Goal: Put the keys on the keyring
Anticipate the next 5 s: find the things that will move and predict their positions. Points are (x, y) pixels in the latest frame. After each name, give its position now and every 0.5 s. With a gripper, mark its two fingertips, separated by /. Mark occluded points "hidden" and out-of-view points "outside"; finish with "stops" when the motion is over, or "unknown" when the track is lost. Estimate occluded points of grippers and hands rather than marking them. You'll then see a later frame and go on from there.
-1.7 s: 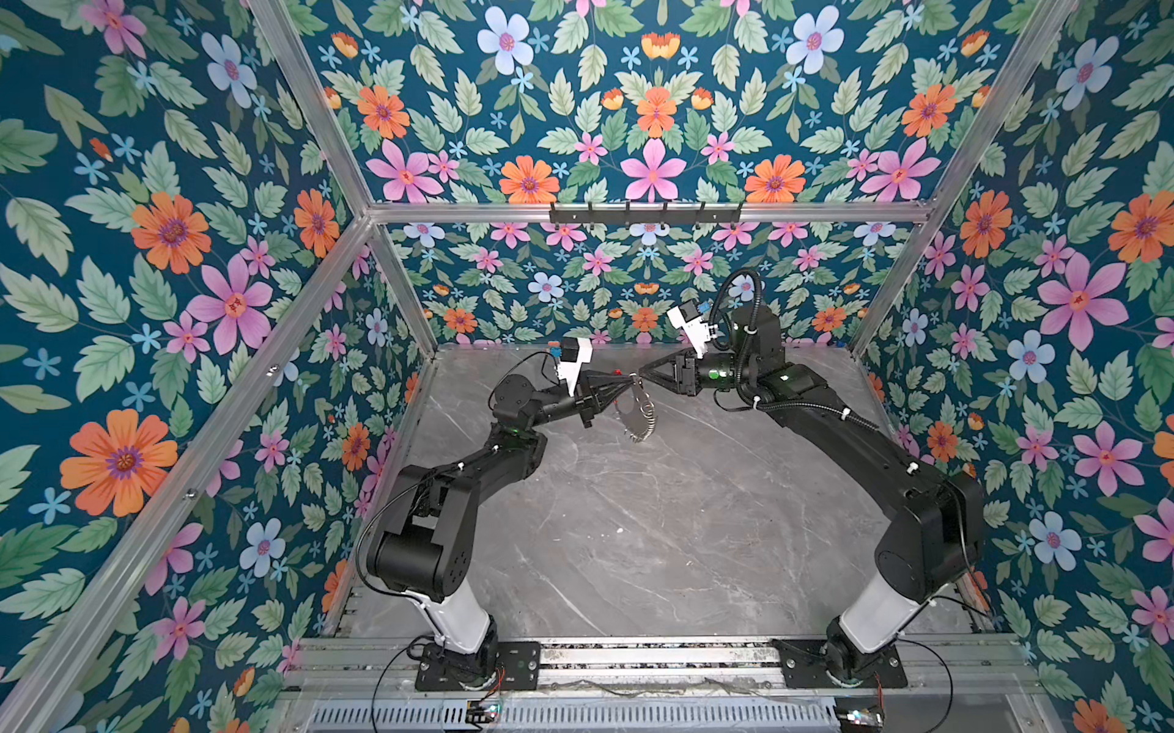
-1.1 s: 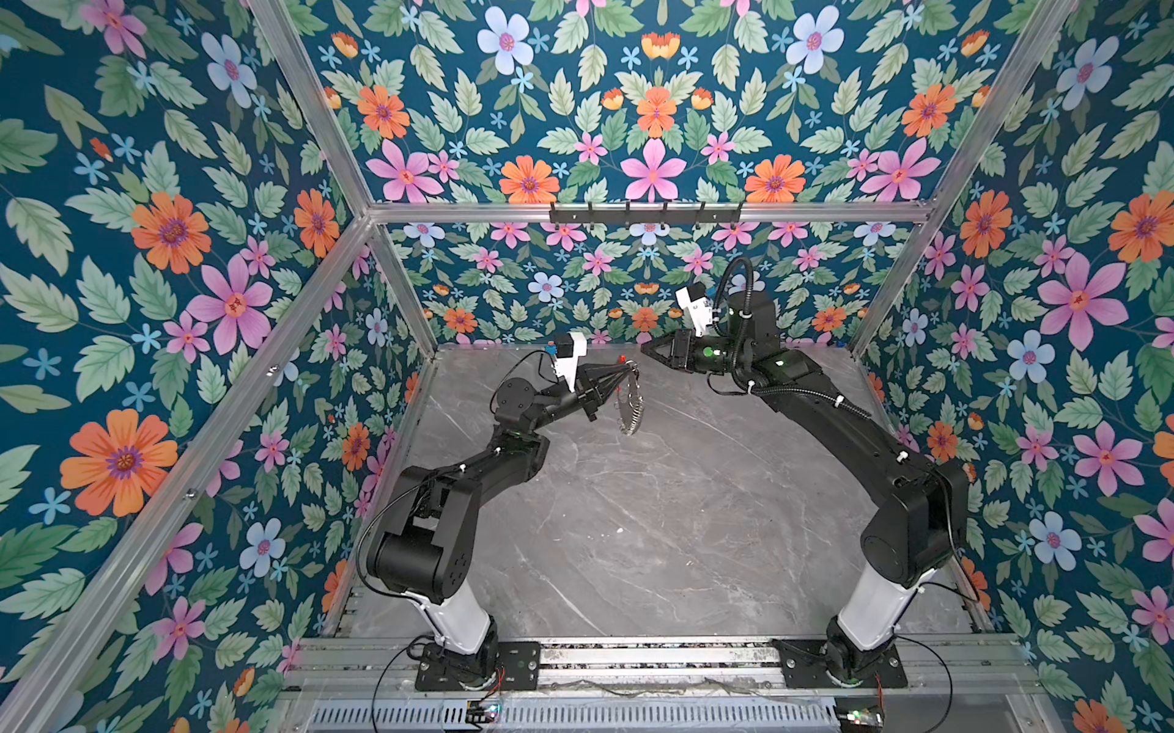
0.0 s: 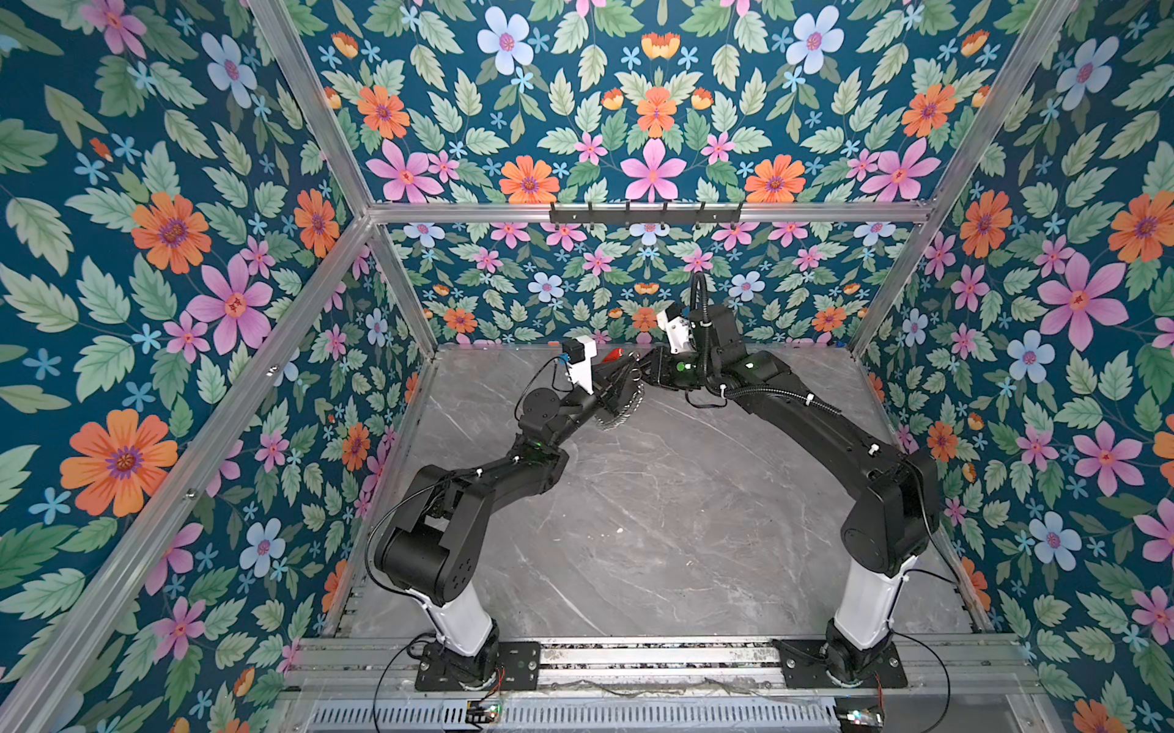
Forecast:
metal keyring holder with red handle: (618, 385) (609, 399) (613, 397) (617, 389) (611, 382) (616, 383) (625, 388) (623, 388) (624, 389) (637, 404) (635, 416)
key with black tag: (642, 363) (650, 364) (637, 375) (627, 380) (621, 377) (622, 376) (630, 376) (631, 375) (632, 374) (639, 388) (635, 405)
robot's left gripper: (633, 359)/(633, 359) (621, 366)/(621, 366) (619, 372)/(619, 372) (619, 363)/(619, 363) (616, 355)/(616, 355) (613, 352)/(613, 352) (616, 353)/(616, 353) (624, 357)/(624, 357) (625, 356)/(625, 356) (620, 362)/(624, 368) (626, 380)/(629, 386)
robot's right gripper: (631, 369)/(637, 371) (658, 357)/(664, 360) (637, 367)/(642, 369) (622, 371)/(625, 372) (616, 372)/(616, 372) (613, 378)/(614, 378) (639, 363)/(643, 362) (630, 354)/(632, 354) (628, 353)/(628, 353) (639, 369)/(639, 369) (637, 389)/(637, 389)

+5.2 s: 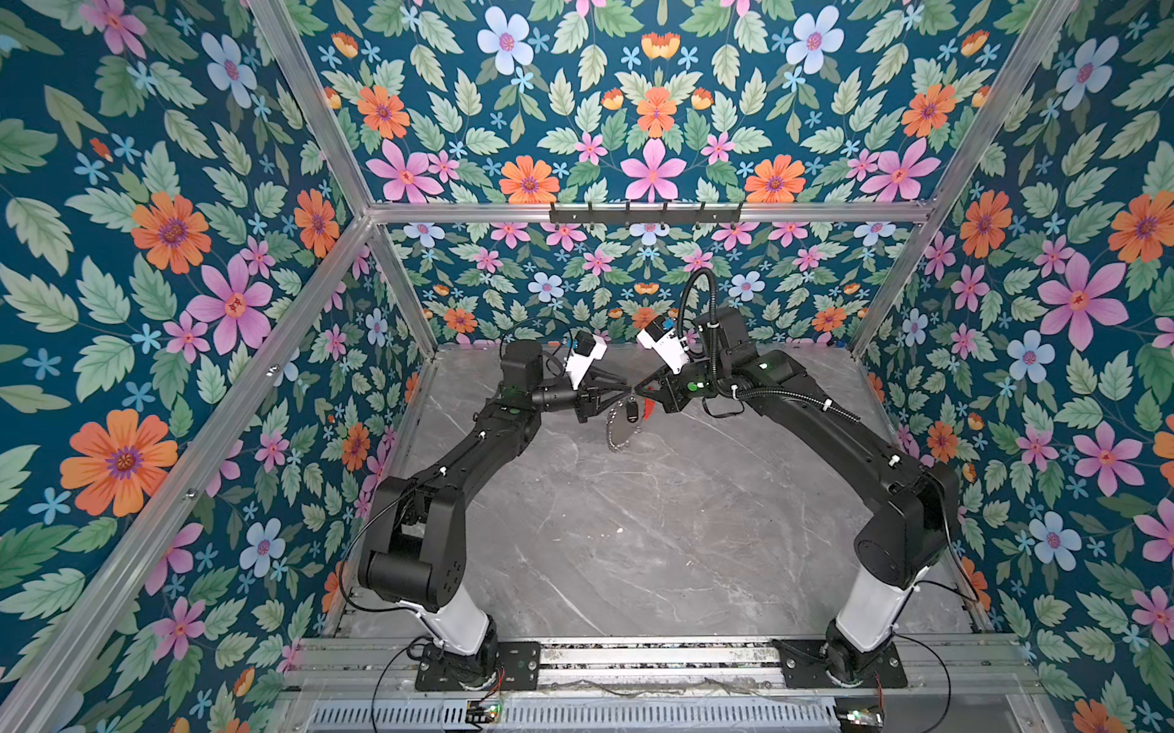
metal keyring holder with red handle: (629, 418) (629, 418) (640, 418) (634, 393) (639, 389) (647, 390) (649, 391) (640, 390) (648, 383) (649, 387) (651, 392)
key with black tag: (631, 410) (629, 410) (637, 412) (634, 391) (638, 384) (644, 382) stops
robot's left gripper: (627, 382)/(630, 389) (632, 385)/(634, 391) (635, 394)/(635, 394) (626, 370)/(626, 370) (629, 361)/(629, 361) (636, 358)/(636, 358) (643, 360)/(643, 360) stops
robot's right gripper: (636, 390)/(636, 390) (634, 390)/(634, 390) (636, 394)/(636, 394) (646, 375)/(652, 373) (631, 364)/(636, 363) (622, 373)/(626, 372) (656, 360)/(662, 360) (657, 363)/(661, 361) (652, 366)/(655, 363) (653, 364)/(653, 364) (662, 362)/(662, 362)

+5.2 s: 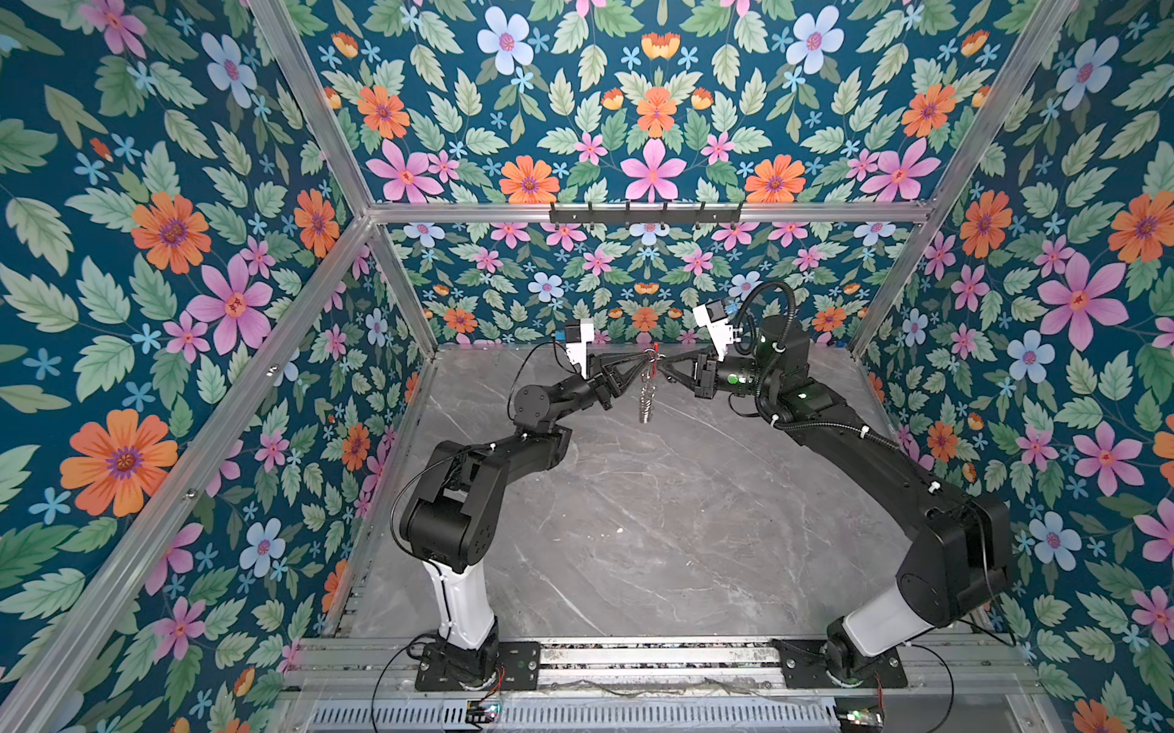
metal keyring holder with red handle: (649, 387) (648, 394) (676, 407) (704, 421) (707, 427) (703, 432) stops
key with black tag: (651, 376) (649, 381) (673, 400) (696, 419) (694, 429) (685, 436) (677, 443) stops
robot's left gripper: (648, 355)/(648, 355) (647, 361)/(647, 361) (670, 383)/(670, 383) (691, 403)/(691, 403) (657, 427)/(668, 432) (572, 403)/(611, 418) (484, 435)/(528, 438) (459, 458)/(504, 451) (461, 448)/(505, 441) stops
robot's right gripper: (658, 364)/(658, 364) (653, 381)/(656, 379) (723, 394)/(731, 396) (733, 393)/(742, 396) (736, 395)/(748, 399) (812, 445)/(836, 453) (797, 451)/(822, 453) (796, 447)/(823, 451) (785, 449)/(830, 455) stops

